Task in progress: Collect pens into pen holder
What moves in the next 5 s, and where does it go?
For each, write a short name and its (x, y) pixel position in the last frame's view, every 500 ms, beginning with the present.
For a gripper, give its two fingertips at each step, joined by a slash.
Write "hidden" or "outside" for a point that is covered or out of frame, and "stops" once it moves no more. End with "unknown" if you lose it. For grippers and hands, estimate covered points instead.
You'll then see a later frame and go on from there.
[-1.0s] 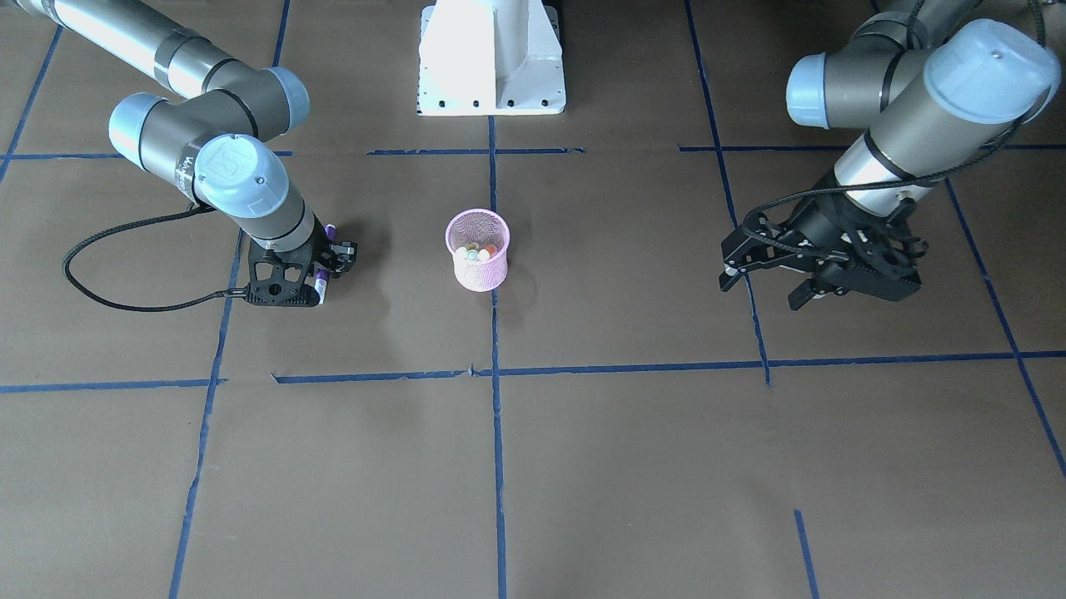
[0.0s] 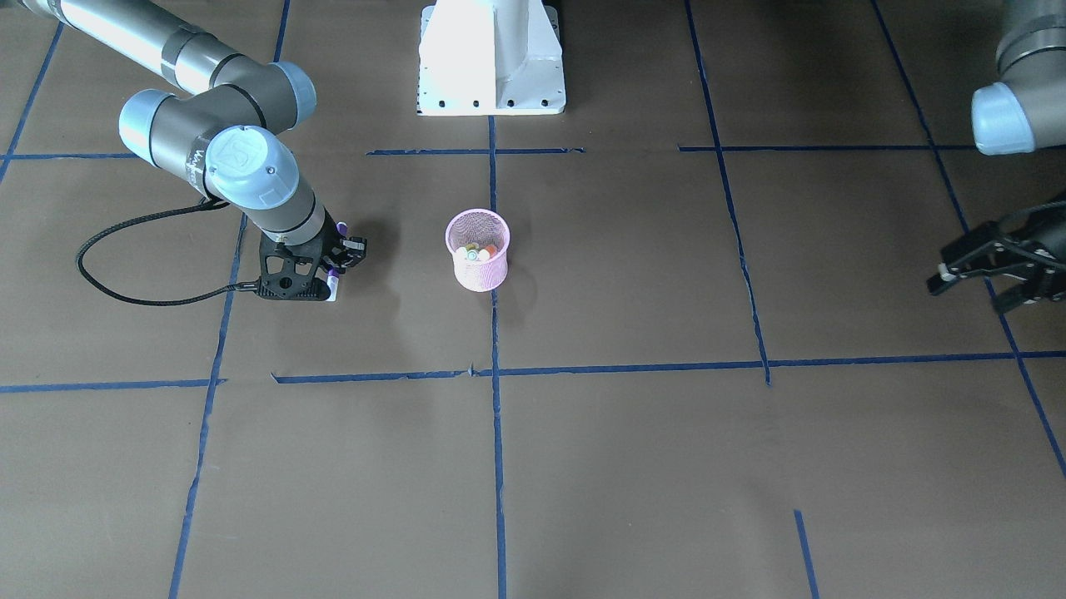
purple highlighter pen: (336, 263) (348, 276) (376, 286) (403, 279) (429, 261) (455, 242) (475, 216) (473, 222) (468, 230) stops
robot's left gripper: (986, 308)/(927, 291) outside/(1046, 299) outside outside stops
robot's right gripper: (343, 268)/(332, 267) (355, 279)/(344, 280) (375, 289)/(363, 289) (416, 292)/(402, 294) (417, 285)/(402, 288) (472, 242)/(458, 245) (487, 212)/(474, 215) (478, 216)/(465, 219) (473, 229)/(461, 232) (481, 237)/(468, 239) (497, 231)/(460, 238)

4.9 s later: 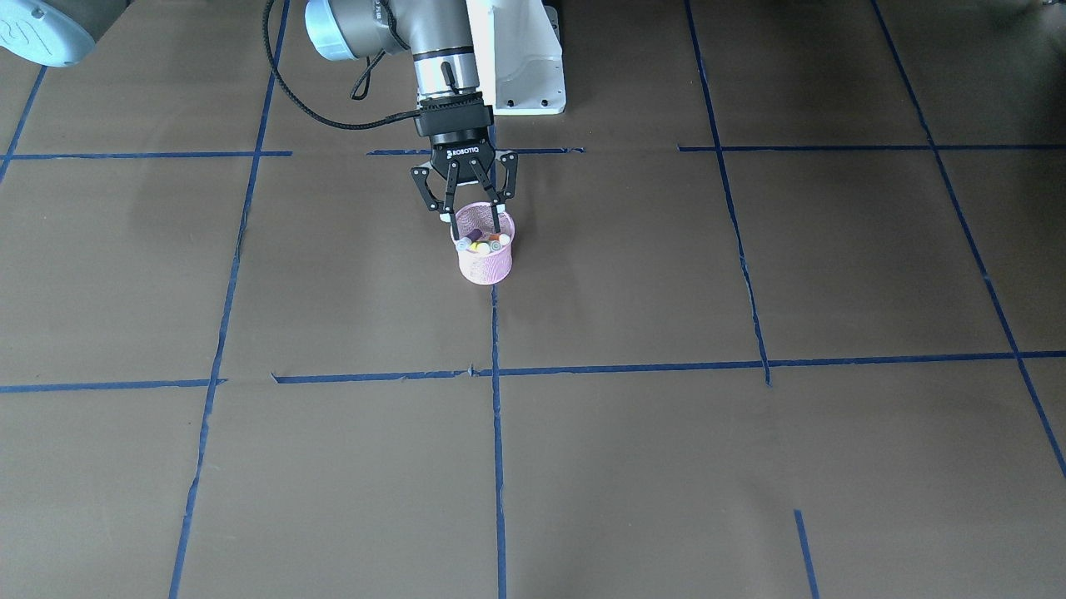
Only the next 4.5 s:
robot's right gripper: (493, 233)/(464, 238) (496, 238)/(428, 251) (361, 289)/(286, 299) (116, 329)/(35, 346) outside outside outside outside outside outside

